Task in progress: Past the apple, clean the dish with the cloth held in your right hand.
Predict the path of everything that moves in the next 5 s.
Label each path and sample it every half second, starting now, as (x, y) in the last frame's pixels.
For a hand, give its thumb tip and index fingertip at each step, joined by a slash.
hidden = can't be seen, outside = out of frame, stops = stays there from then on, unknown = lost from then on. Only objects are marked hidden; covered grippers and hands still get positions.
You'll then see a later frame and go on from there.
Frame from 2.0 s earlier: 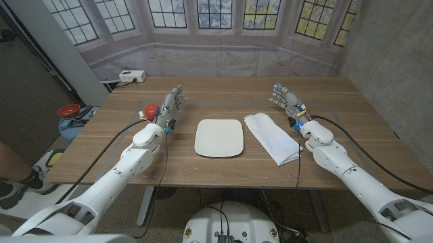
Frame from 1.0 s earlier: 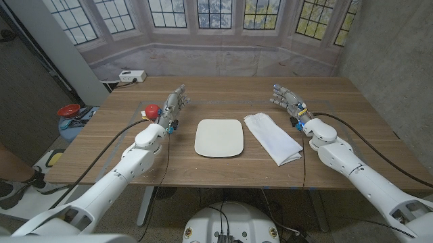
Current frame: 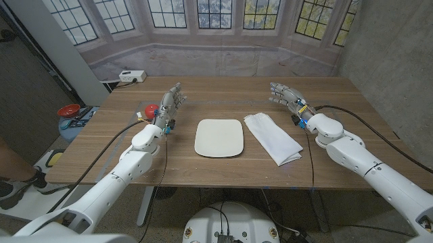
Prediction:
left robot hand: (177, 88)/(179, 83) (176, 87)/(179, 82) (177, 86)/(180, 82) (179, 87)/(182, 82) (180, 87)/(183, 82) (180, 88)/(183, 83) (181, 88)/(184, 83) (182, 89)/(186, 84) (183, 90)/(186, 85) (185, 90)/(188, 86) (186, 91)/(189, 86)
right robot hand: (272, 86)/(271, 83) (269, 90)/(269, 85) (265, 90)/(267, 86) (262, 95)/(265, 89) (259, 102)/(262, 94) (258, 108)/(261, 98) (258, 113)/(261, 102) (258, 119)/(260, 105) (259, 124)/(260, 109) (261, 128)/(262, 112) (263, 131)/(263, 115)

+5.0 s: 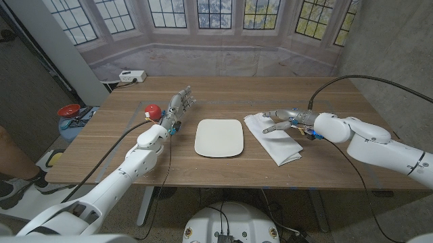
right robot hand: (263, 132)/(263, 115) (265, 137)/(264, 120) (265, 141)/(263, 124) (265, 142)/(262, 126) (265, 144)/(261, 128) (265, 145)/(261, 129) (264, 145)/(260, 130) (262, 144)/(259, 131) (261, 143)/(260, 132) (260, 140)/(260, 132) (259, 138)/(260, 132)

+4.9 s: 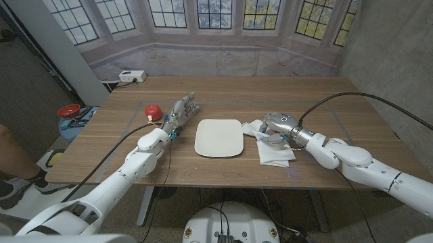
white cloth: (270, 142) (269, 142) (269, 142) (269, 142) (269, 141) (267, 139) (263, 136) (260, 134) (254, 131) (245, 130) (237, 128)
right robot hand: (259, 138)/(260, 132) (259, 137)/(260, 131) (258, 136)/(259, 130) (257, 133)/(259, 129) (257, 131)/(259, 126) (256, 127)/(257, 123) (253, 124)/(255, 120) (250, 122)/(253, 118) (244, 119)/(248, 114) (237, 118)/(240, 113) (230, 117)/(233, 112)

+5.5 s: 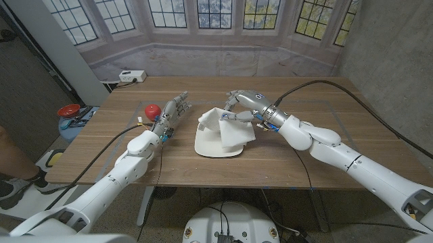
white cloth: (228, 127) (224, 130) (223, 132) (222, 134) (222, 135) (222, 137) stops
right robot hand: (223, 116)/(225, 111) (218, 118)/(221, 113) (217, 120)/(220, 116) (216, 122)/(219, 118) (215, 124)/(218, 120) (215, 127)/(218, 122) (215, 128)/(216, 123) (213, 129)/(211, 122) (213, 130)/(207, 122) (215, 129)/(206, 121) (213, 127)/(206, 119)

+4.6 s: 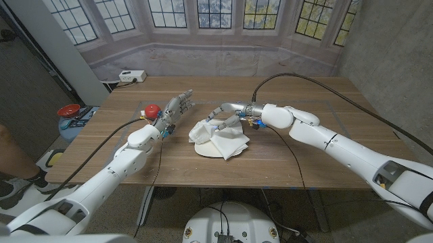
right robot hand: (216, 129)/(206, 120) (212, 126)/(206, 119) (209, 125)/(205, 118) (207, 127)/(204, 119) (206, 128)/(204, 119) (207, 133)/(205, 122) (206, 137)/(204, 125) (206, 140)/(205, 127) (207, 142)/(206, 129) stops

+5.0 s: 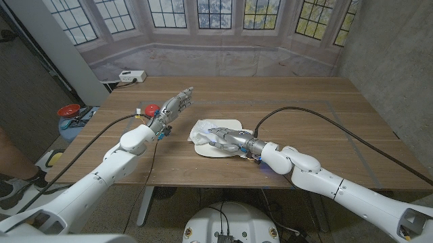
left robot hand: (186, 91)/(193, 87) (181, 88)/(187, 84) (173, 90)/(178, 85) (169, 92)/(174, 87) (169, 93)/(174, 88) (171, 93)/(175, 88) (171, 93)/(176, 89) (172, 95)/(177, 90) stops

